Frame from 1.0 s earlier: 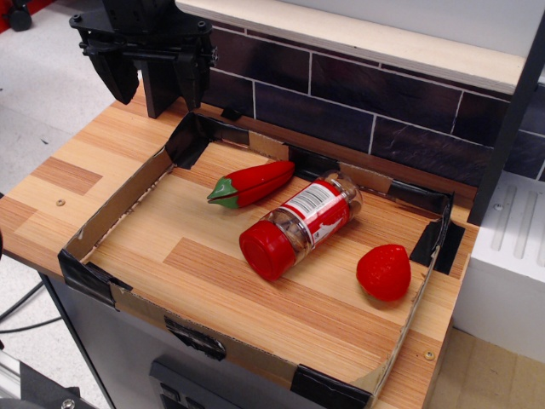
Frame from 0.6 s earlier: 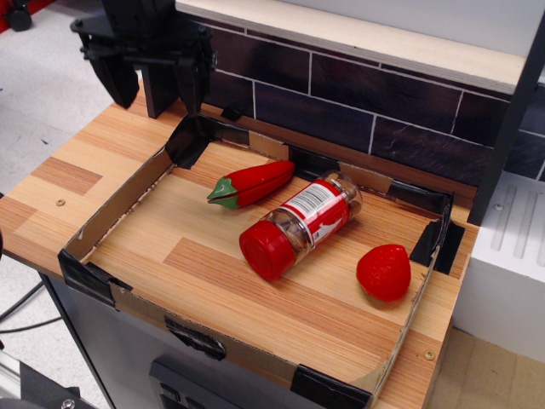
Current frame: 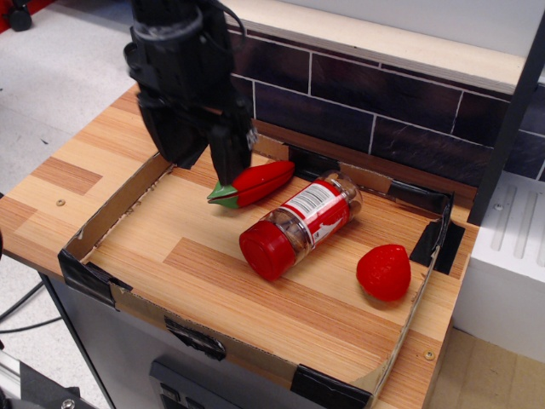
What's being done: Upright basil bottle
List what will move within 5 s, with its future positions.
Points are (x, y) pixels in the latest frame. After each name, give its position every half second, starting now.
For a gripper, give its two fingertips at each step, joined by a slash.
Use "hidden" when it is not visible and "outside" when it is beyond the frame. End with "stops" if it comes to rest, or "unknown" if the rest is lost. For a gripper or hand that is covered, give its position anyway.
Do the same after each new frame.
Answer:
red-capped basil bottle: (301, 225) (301, 225) (301, 225) (301, 225) (298, 223) (295, 223) (292, 223) (276, 229) (245, 232) (221, 240) (221, 233)
black robot gripper: (173, 160)/(231, 182) (199, 184)/(255, 210) (226, 209)/(278, 238) (225, 234)/(277, 270) (228, 240)/(282, 276) (230, 242)/(281, 277) (227, 246)/(277, 281) (210, 241)/(262, 277) (185, 222)/(236, 260) (173, 208)/(227, 246) (188, 181)/(246, 215)

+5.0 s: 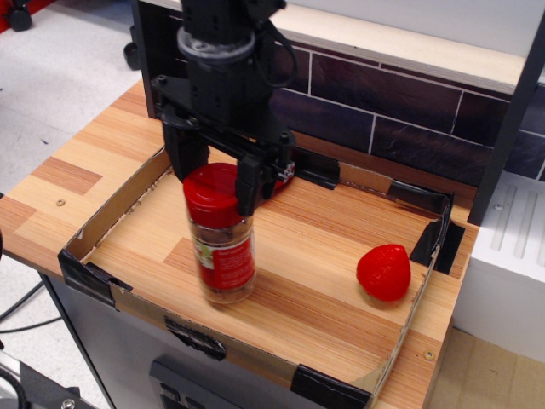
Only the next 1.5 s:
black robot gripper: (188, 181)/(246, 215) (193, 174)/(254, 207) (192, 150)/(262, 181) (197, 65)/(283, 83)

